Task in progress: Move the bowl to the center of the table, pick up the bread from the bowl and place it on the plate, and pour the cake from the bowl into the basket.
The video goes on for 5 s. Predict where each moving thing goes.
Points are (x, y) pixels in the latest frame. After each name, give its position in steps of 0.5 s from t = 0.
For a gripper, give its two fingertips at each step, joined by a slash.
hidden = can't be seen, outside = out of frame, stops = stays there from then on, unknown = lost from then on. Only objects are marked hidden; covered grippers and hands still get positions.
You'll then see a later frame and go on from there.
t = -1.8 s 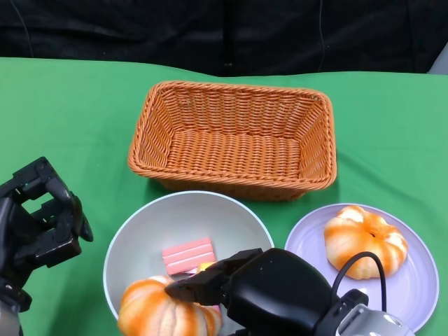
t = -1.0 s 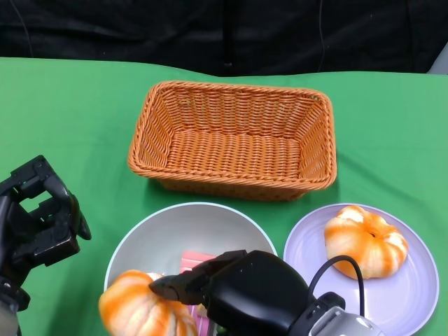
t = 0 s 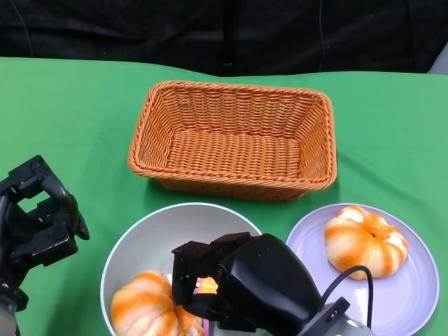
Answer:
left black gripper: (71, 195)/(87, 238) (71, 195)/(87, 238) (72, 196)/(88, 239) (74, 195)/(89, 238) (77, 190)/(90, 235) (80, 184)/(91, 231) (84, 178)/(92, 228) (70, 187)/(71, 238) (56, 193)/(54, 247) (40, 196)/(41, 254) (24, 199)/(27, 261)
right black gripper: (183, 305)/(178, 302) (209, 311)/(180, 293) (216, 322)/(166, 261) (213, 320)/(152, 262) (204, 315)/(137, 263) (194, 311)/(122, 263) (183, 306)/(106, 263) (184, 309)/(109, 264) (184, 314)/(108, 266) (181, 320)/(104, 271) (179, 326)/(99, 277)

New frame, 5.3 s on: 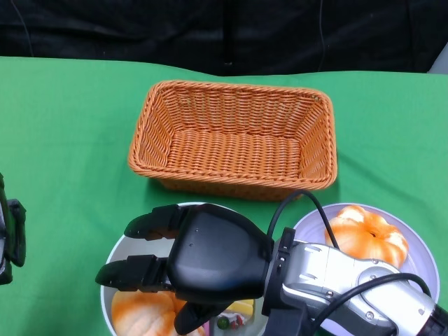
striped croissant: (157, 312) (157, 314) (158, 314) (158, 315) (158, 316) (159, 315) (160, 312) (163, 303) (165, 285) (169, 265) (193, 233)
left black gripper: (15, 200)/(20, 265) (16, 198)/(22, 264) (18, 197)/(23, 264) (20, 198)/(25, 265) (23, 199)/(26, 266) (24, 200)/(28, 267) (26, 200)/(29, 267) (26, 200)/(30, 266) (28, 199)/(32, 265) (31, 200)/(34, 267) (34, 203)/(36, 268)
right black gripper: (177, 330)/(97, 280) (186, 332)/(106, 293) (188, 327)/(112, 297) (181, 324)/(114, 299) (174, 322)/(116, 301) (172, 318)/(119, 299) (172, 313)/(123, 295) (175, 299)/(129, 279) (179, 277)/(132, 252) (186, 258)/(139, 227) (213, 228)/(174, 196)

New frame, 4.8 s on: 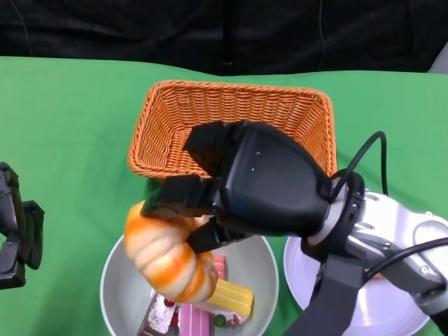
striped croissant: (171, 253) (225, 203) (292, 187) (321, 222) (328, 270) (325, 283) (321, 288) (316, 292) stops
left black gripper: (33, 202)/(35, 268) (35, 203)/(37, 269) (38, 203)/(40, 269) (39, 203)/(41, 269) (39, 204)/(41, 270) (39, 204)/(40, 270) (39, 205)/(39, 271) (39, 206)/(37, 271) (47, 226)/(56, 259) (51, 262)/(85, 268) (44, 285)/(118, 275)
right black gripper: (190, 246)/(143, 213) (248, 201)/(221, 170) (318, 193)/(290, 172) (346, 229)/(319, 212) (351, 277)/(326, 261) (349, 277)/(326, 257) (346, 265)/(325, 241) (342, 253)/(324, 224) (360, 291)/(366, 233) (363, 318)/(380, 247) (360, 318)/(377, 250)

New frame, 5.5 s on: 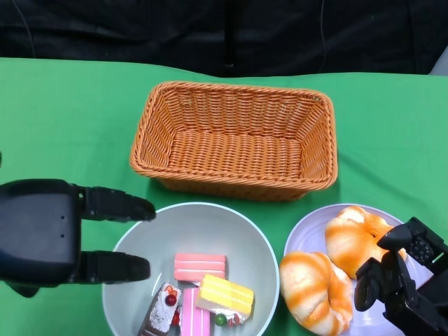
pale gray bowl: (190, 284) (190, 284) (190, 284) (190, 284) (190, 284) (188, 286) (184, 288) (185, 288) (192, 282) (200, 272) (199, 255)
striped croissant: (315, 293) (315, 293) (315, 293) (315, 293) (315, 293) (315, 293) (315, 293) (315, 293) (315, 293) (316, 291) (315, 281)
salmon pink cake slice: (199, 270) (199, 270) (199, 270) (199, 270) (199, 270) (201, 271) (204, 272) (204, 272) (206, 268) (207, 259) (194, 244)
yellow cake slice: (224, 300) (224, 300) (224, 300) (224, 300) (224, 300) (223, 304) (221, 308) (221, 308) (226, 301) (232, 288) (228, 261)
bright pink cake slice: (194, 314) (194, 314) (194, 314) (194, 314) (194, 314) (192, 315) (190, 318) (190, 317) (196, 313) (203, 304) (207, 288)
chocolate cake slice: (159, 314) (159, 314) (159, 314) (159, 314) (159, 314) (158, 314) (156, 313) (156, 313) (161, 310) (170, 302) (175, 290)
left black gripper: (33, 295)/(149, 270) (57, 303)/(169, 294) (44, 297)/(143, 300) (43, 298)/(120, 303) (63, 296)/(128, 302) (77, 295)/(129, 303) (85, 292)/(128, 301) (95, 294)/(132, 304) (108, 293)/(141, 303) (119, 291)/(150, 299) (123, 296)/(149, 296)
right black gripper: (361, 310)/(378, 244) (356, 305)/(374, 240) (354, 304)/(371, 240) (354, 305)/(372, 242) (354, 301)/(372, 240) (352, 302)/(371, 243) (353, 304)/(371, 247) (354, 301)/(372, 244) (354, 299)/(373, 243) stops

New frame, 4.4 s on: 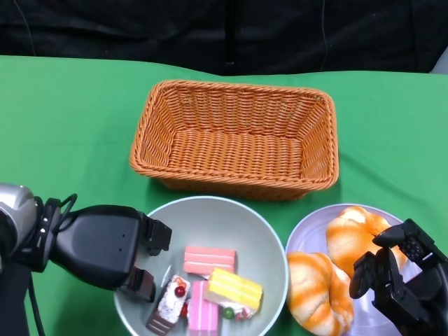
pale gray bowl: (200, 275) (199, 259) (186, 241) (178, 231) (187, 212) (205, 198) (224, 185) (236, 147) (249, 108) (258, 88) (264, 94)
striped croissant: (316, 293) (315, 283) (315, 279) stops
salmon pink cake slice: (209, 262) (197, 247) (175, 233) (163, 224) (172, 208) (188, 198) (203, 188) (215, 155) (228, 122) (235, 102) hidden
yellow cake slice: (233, 293) (229, 266) (214, 244) (207, 234) (219, 213) (236, 200) (253, 187) (263, 147) (273, 107) (277, 84) (272, 85)
bright pink cake slice: (202, 307) (206, 291) (196, 273) (189, 265) (203, 247) (221, 233) (239, 219) (254, 179) (268, 138) (277, 114) hidden
chocolate cake slice: (169, 304) (174, 292) (165, 279) (156, 270) (169, 253) (188, 239) (206, 225) (223, 187) (239, 149) (249, 127) hidden
left black gripper: (118, 291)/(150, 300) (122, 295)/(149, 297) (113, 292)/(135, 288) (102, 287)/(124, 277) (115, 276)/(131, 261) (136, 265)/(151, 245) (157, 253)/(170, 230) (185, 219)/(194, 192) (214, 186)/(217, 153) (234, 166)/(233, 128) (242, 166)/(237, 124)
right black gripper: (355, 298)/(373, 242) (356, 298)/(375, 241) (358, 300)/(378, 242) (363, 301)/(382, 242) (369, 300)/(389, 240) (373, 298)/(393, 237) (377, 297)/(398, 234) (375, 298)/(396, 234) (373, 298)/(394, 234) stops

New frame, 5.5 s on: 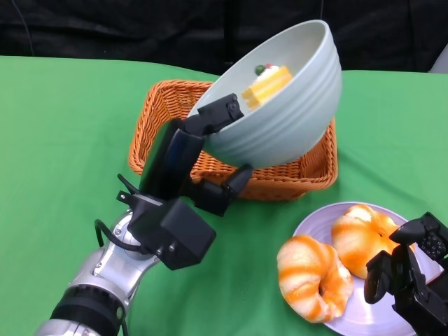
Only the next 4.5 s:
pale gray bowl: (269, 99) (275, 92) (280, 85) (281, 92) (278, 101) (273, 96) (265, 89) (254, 86) (251, 81) (248, 77)
left black gripper: (251, 167)/(242, 119) (256, 157)/(240, 106) (261, 147)/(239, 93) (263, 149)/(238, 98) (259, 152)/(233, 106) (253, 141)/(222, 102) (243, 127)/(207, 101) (228, 111)/(195, 103) (217, 104)/(192, 104) (206, 96)/(188, 105)
right black gripper: (370, 302)/(390, 237) (370, 301)/(390, 235) (370, 299)/(390, 232) (370, 299)/(391, 231) (371, 299)/(393, 230) (373, 298)/(395, 229) (374, 298)/(397, 228) (377, 300)/(400, 229) (379, 300)/(401, 229) (381, 300)/(403, 228)

